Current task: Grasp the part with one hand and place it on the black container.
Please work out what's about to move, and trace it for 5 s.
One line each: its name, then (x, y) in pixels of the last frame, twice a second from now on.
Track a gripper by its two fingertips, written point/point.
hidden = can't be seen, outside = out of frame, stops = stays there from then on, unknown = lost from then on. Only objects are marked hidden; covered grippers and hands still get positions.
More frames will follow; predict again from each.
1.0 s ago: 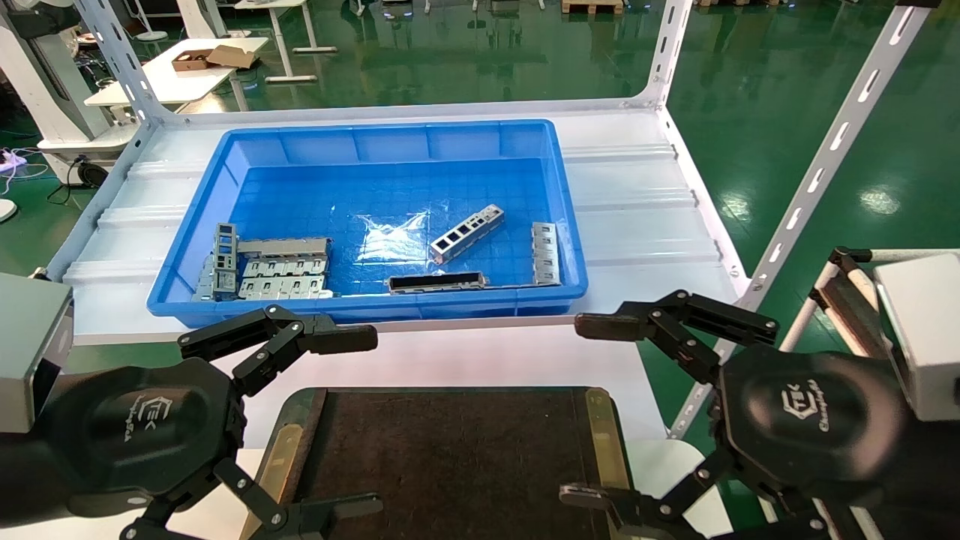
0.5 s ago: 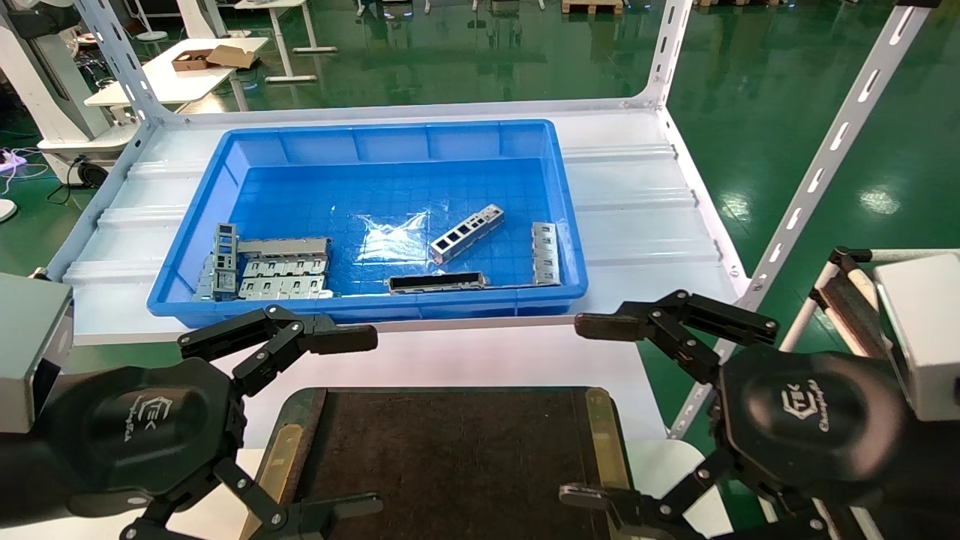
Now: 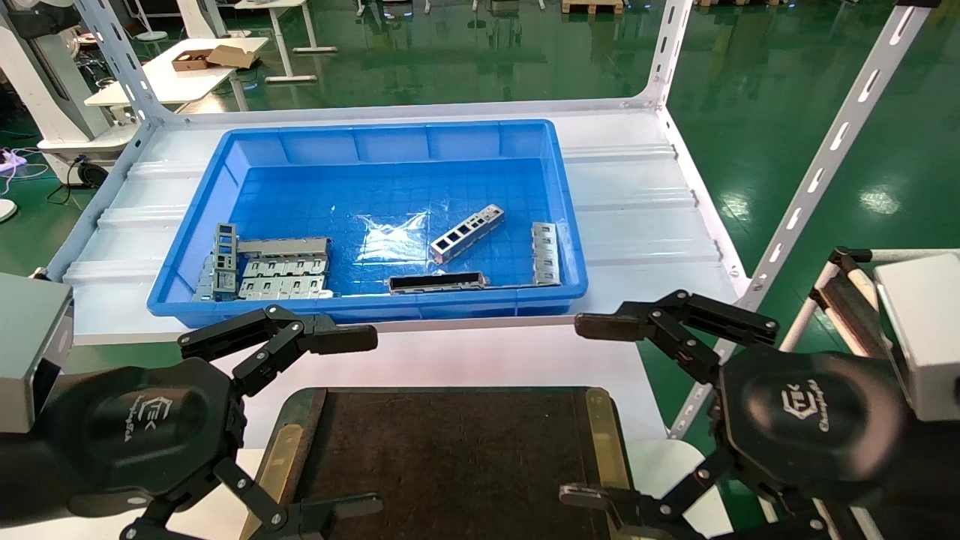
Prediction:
silver metal bracket with square holes: (466, 234) (466, 234) (466, 234) (466, 234) (466, 234) (466, 234) (466, 234) (467, 234) (472, 224) (475, 183) (480, 214)
robot's left gripper: (322, 482)/(329, 345) (322, 482)/(329, 345) (347, 445)/(345, 322) (416, 302)/(390, 229) (466, 234)/(429, 190) (478, 241)/(441, 203) (466, 249)/(430, 216) (463, 253)/(437, 230) (460, 228)/(448, 219) (464, 175)/(455, 169) (454, 217)/(447, 210)
robot's right gripper: (582, 471)/(590, 342) (582, 471)/(590, 342) (582, 471)/(590, 342) (582, 471)/(590, 342) (582, 471)/(590, 342) (582, 471)/(590, 342) (578, 464)/(586, 346) (567, 443)/(574, 360) (560, 414)/(563, 383) (560, 401)/(560, 394) (560, 401)/(560, 395)

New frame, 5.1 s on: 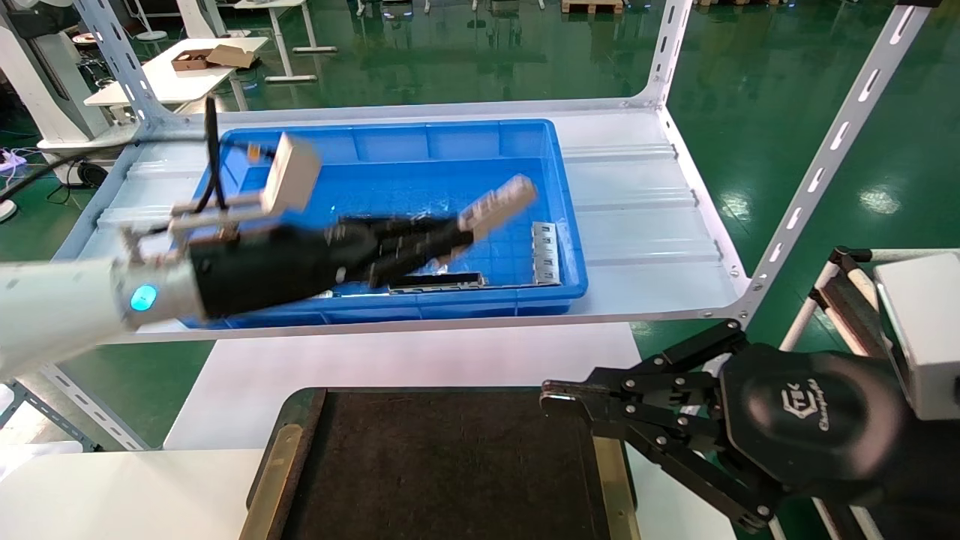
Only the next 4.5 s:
silver metal bracket with square holes: (482, 220) (501, 447) (458, 472) (454, 427) (456, 424) (453, 437) (453, 440) stops
robot's left gripper: (454, 251)/(448, 242) (453, 459)/(448, 446) (433, 467)/(425, 461) (442, 437)/(433, 437) (449, 437)/(439, 439) (446, 449)/(437, 451) (450, 443)/(438, 446) (463, 421)/(438, 424) (448, 451)/(411, 437) (399, 491)/(365, 448)
robot's right gripper: (560, 401)/(560, 395) (560, 401)/(560, 395) (560, 401)/(560, 395) (560, 401)/(560, 395) (560, 401)/(560, 395) (560, 401)/(560, 395) (560, 405)/(561, 390) (562, 428)/(567, 371) (573, 456)/(581, 351) (581, 469)/(589, 342)

